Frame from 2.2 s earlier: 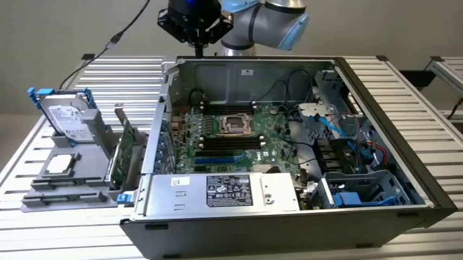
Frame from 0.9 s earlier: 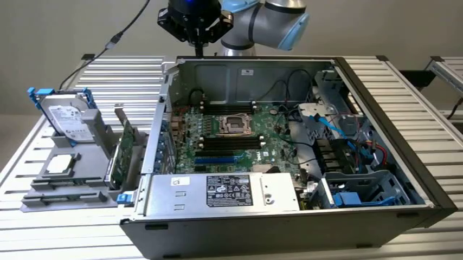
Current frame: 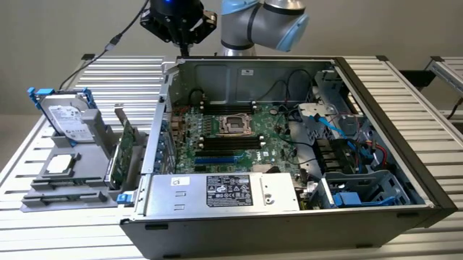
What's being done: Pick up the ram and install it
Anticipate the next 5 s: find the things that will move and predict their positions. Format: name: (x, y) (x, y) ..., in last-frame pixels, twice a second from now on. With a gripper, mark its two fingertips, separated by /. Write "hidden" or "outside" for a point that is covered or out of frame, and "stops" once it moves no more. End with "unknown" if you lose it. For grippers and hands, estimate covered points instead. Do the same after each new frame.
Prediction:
gripper: (186, 53)/(186, 53) (174, 55)/(174, 55) (163, 56)/(162, 56) (151, 59)/(151, 59) (141, 61)/(140, 61) (135, 65)/(135, 65) (131, 71)/(130, 71) (123, 75)/(123, 75) (116, 79)/(116, 79) (108, 82)/(107, 81) (99, 84)/(98, 84)

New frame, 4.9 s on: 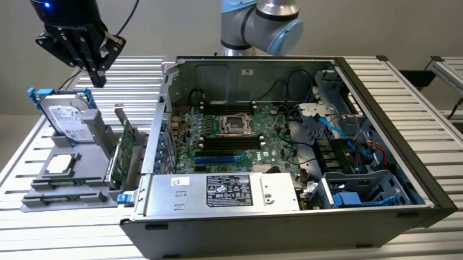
gripper: (100, 84)/(100, 84) (94, 86)/(94, 86) (90, 87)/(90, 87) (87, 89)/(87, 89) (85, 91)/(84, 91) (82, 92)/(82, 92) (78, 92)/(77, 92) (69, 94)/(69, 94) (60, 97)/(59, 97) (50, 102)/(50, 102) (44, 106)/(44, 106)

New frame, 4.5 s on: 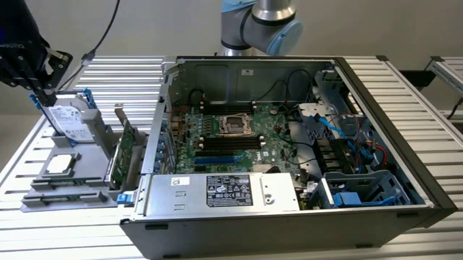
gripper: (50, 102)/(50, 102) (44, 106)/(44, 106) (44, 106)/(44, 106) (44, 106)/(44, 106) (44, 106)/(44, 106) (44, 110)/(44, 110) (44, 113)/(44, 113) stops

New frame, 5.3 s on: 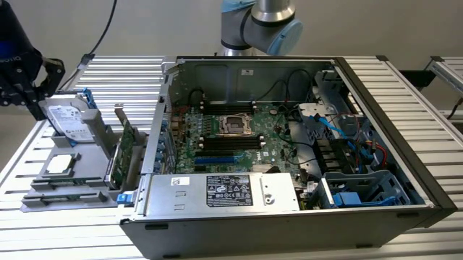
gripper: (41, 116)/(41, 116) (41, 117)/(40, 117) (40, 118)/(40, 118) (40, 119)/(40, 119) (40, 120)/(40, 120) (40, 121)/(40, 121) (40, 122)/(40, 122) (40, 123)/(40, 123) stops

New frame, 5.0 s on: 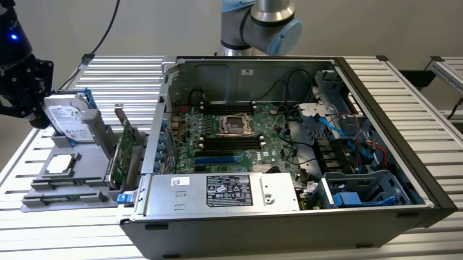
gripper: (42, 125)/(41, 126) (44, 127)/(44, 127) (47, 129)/(46, 129) (47, 130)/(46, 131) (48, 128)/(44, 134) (48, 132)/(43, 141) (48, 139)/(43, 147) (48, 145)/(43, 153) (48, 151)/(44, 160) (48, 156)/(43, 165) (48, 161)/(44, 170)

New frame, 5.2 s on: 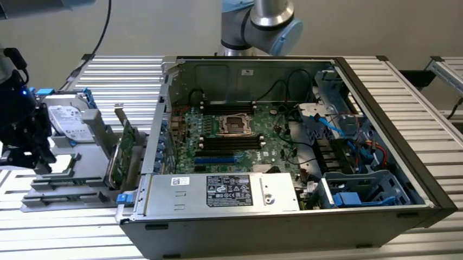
gripper: (49, 163)/(45, 172) (50, 168)/(46, 178) (53, 172)/(48, 181) (55, 174)/(51, 183) (58, 177)/(53, 187) (59, 181)/(55, 190) (61, 184)/(58, 193) (64, 186)/(60, 196) (66, 189)/(62, 198) (68, 191)/(64, 200) (70, 193)/(66, 202)

